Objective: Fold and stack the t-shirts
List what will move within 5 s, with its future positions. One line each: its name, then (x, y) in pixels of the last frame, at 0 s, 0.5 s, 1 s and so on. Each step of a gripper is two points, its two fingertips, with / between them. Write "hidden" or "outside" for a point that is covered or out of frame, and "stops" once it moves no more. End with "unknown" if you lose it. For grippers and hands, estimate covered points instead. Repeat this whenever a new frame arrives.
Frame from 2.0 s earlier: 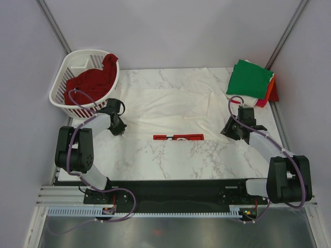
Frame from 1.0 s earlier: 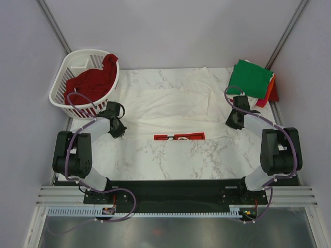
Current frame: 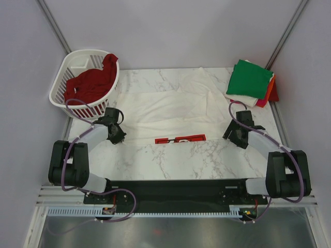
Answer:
white t-shirt with red print: (177, 113) (178, 112) (179, 114) (180, 122) (180, 129) stops
robot's left gripper: (122, 140)/(122, 140) (122, 141)/(122, 141) (123, 141)/(123, 141) (126, 147)/(126, 147) (118, 151)/(130, 142) (116, 143)/(129, 137) stops
robot's right gripper: (225, 138)/(237, 144) (230, 130)/(238, 136) (232, 132)/(232, 132) (237, 138)/(238, 139) (229, 127)/(242, 136) (210, 125)/(219, 130) (207, 126)/(215, 130) (208, 125)/(212, 127) (205, 121)/(205, 121) (188, 104)/(198, 108) (193, 70)/(203, 73)

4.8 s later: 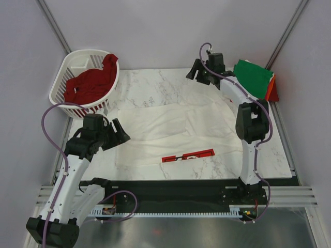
robot's left gripper: (117, 142)/(129, 137) (117, 142)/(129, 137) (117, 142)/(129, 137) (117, 142)/(129, 137) (118, 142)/(129, 137) (122, 109)/(132, 105) (122, 110)/(132, 107) (122, 108)/(134, 105) (127, 105)/(133, 103) (129, 107)/(139, 103) (135, 113)/(145, 108)
robot's right gripper: (188, 77)/(198, 81) (201, 79)/(212, 82) (203, 77)/(213, 80) (199, 81)/(199, 81) (207, 83)/(207, 83) (219, 77)/(219, 77) (219, 78)/(219, 78) (219, 81)/(219, 81) (219, 80)/(219, 80) (218, 79)/(218, 79) (229, 75)/(229, 75)

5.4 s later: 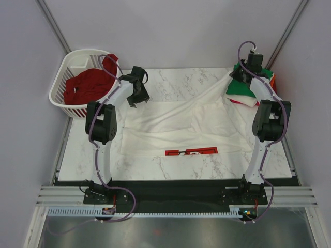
white t-shirt with red print: (186, 123) (186, 123) (186, 123) (186, 123) (186, 123) (186, 124) (186, 127) (187, 132) (186, 130) (185, 124) (182, 119)
robot's left gripper: (136, 107)/(145, 102) (132, 102)/(141, 98) (135, 104)/(142, 101) (139, 102)/(139, 102) (137, 106)/(137, 106) (132, 106)/(132, 106) (132, 112)/(132, 112) (128, 121)/(128, 121) (128, 115)/(128, 115) (134, 99)/(134, 99) (132, 88)/(132, 88)
robot's right gripper: (232, 75)/(232, 75) (230, 75)/(230, 75) (230, 75)/(230, 75) (228, 75)/(228, 75) (220, 72)/(220, 72) (223, 78)/(223, 78) (230, 88)/(230, 88) (241, 100)/(241, 100) (248, 102)/(248, 102) (242, 85)/(242, 85) (239, 80)/(239, 80)

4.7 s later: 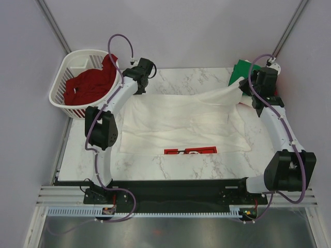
white t-shirt with red print: (185, 122) (180, 118) (181, 123) (183, 132) (184, 134) (186, 134) (186, 134) (175, 130) (172, 128) stops
robot's left gripper: (133, 93)/(133, 93) (132, 90)/(132, 90) (127, 103)/(127, 103) (125, 124)/(125, 124) (130, 132)/(131, 132) (121, 130)/(137, 130) (118, 142)/(134, 141) (127, 142)/(127, 142) (140, 164)/(140, 164) (189, 155)/(198, 154) (184, 147)/(193, 147)
robot's right gripper: (242, 82)/(242, 82) (238, 79)/(238, 79) (237, 88)/(237, 88) (244, 111)/(244, 111) (253, 131)/(253, 131) (245, 128)/(257, 141) (233, 139)/(245, 151) (220, 127)/(229, 135) (193, 90)/(201, 96) (182, 78)/(191, 83) (218, 75)/(230, 83)

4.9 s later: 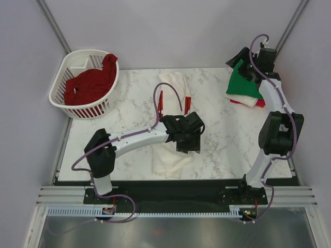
white t-shirt with red print: (172, 125) (172, 125) (172, 125) (172, 125) (172, 125) (172, 125) (172, 125) (172, 125) (170, 125) (168, 127) (166, 129)
robot's left gripper: (188, 152)/(199, 152) (173, 153)/(185, 156) (174, 161)/(185, 165) (184, 160)/(193, 166) (191, 154)/(201, 161) (187, 155)/(195, 161) (190, 157)/(190, 157) (172, 143)/(172, 143) (132, 135)/(132, 135) (146, 149)/(146, 149) (151, 172)/(159, 182)
robot's right gripper: (226, 64)/(237, 72) (206, 119)/(220, 125) (210, 117)/(224, 123) (210, 118)/(225, 123) (210, 118)/(225, 123) (210, 118)/(225, 123) (211, 118)/(225, 123) (210, 118)/(225, 123) (209, 118)/(224, 124) (209, 121)/(223, 126) (207, 124)/(221, 129)

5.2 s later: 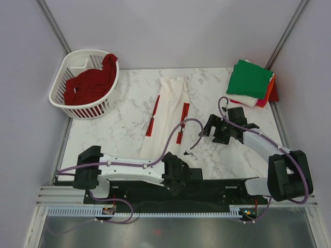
white t-shirt with red print: (164, 130) (164, 131) (167, 126) (179, 112) (179, 112) (179, 112) (179, 112) (180, 113) (181, 118) (180, 120) (179, 115)
robot's left gripper: (157, 170)/(170, 184) (140, 146)/(159, 151) (133, 143)/(152, 147) (137, 144)/(155, 147) (148, 152)/(164, 153) (158, 152)/(172, 152) (164, 155)/(173, 155) (170, 156)/(170, 156) (173, 170)/(173, 170) (165, 147)/(165, 147) (164, 122)/(164, 122)
robot's right gripper: (199, 135)/(211, 141) (176, 144)/(187, 148) (175, 128)/(175, 128) (189, 109)/(199, 113) (197, 132)/(209, 136) (194, 147)/(202, 150) (199, 155)/(202, 156) (201, 155)/(201, 155) (205, 158)/(205, 158) (203, 136)/(203, 136) (198, 115)/(198, 115)

